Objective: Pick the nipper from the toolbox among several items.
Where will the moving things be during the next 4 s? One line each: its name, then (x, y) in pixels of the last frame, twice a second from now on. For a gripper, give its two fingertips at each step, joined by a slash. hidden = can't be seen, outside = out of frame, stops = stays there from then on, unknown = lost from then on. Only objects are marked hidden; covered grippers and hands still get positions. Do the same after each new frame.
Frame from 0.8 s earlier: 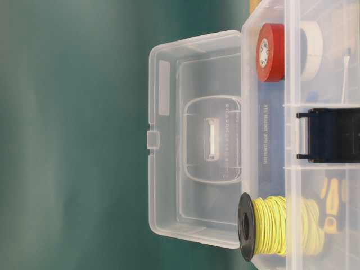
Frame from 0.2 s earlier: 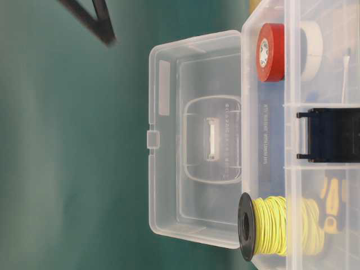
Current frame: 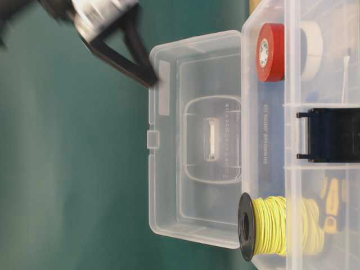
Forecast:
blue-handled soldering iron: (317, 141) (317, 141) (317, 141) (256, 137) (194, 133) (278, 126) hidden hidden hidden
black robot gripper: (152, 86)/(156, 82) (265, 120)/(269, 117) (310, 129)/(315, 126) (249, 125)/(254, 120) (187, 120)/(191, 114) (275, 106)/(283, 100) outside (332, 86)/(359, 61) (223, 45)/(238, 33)

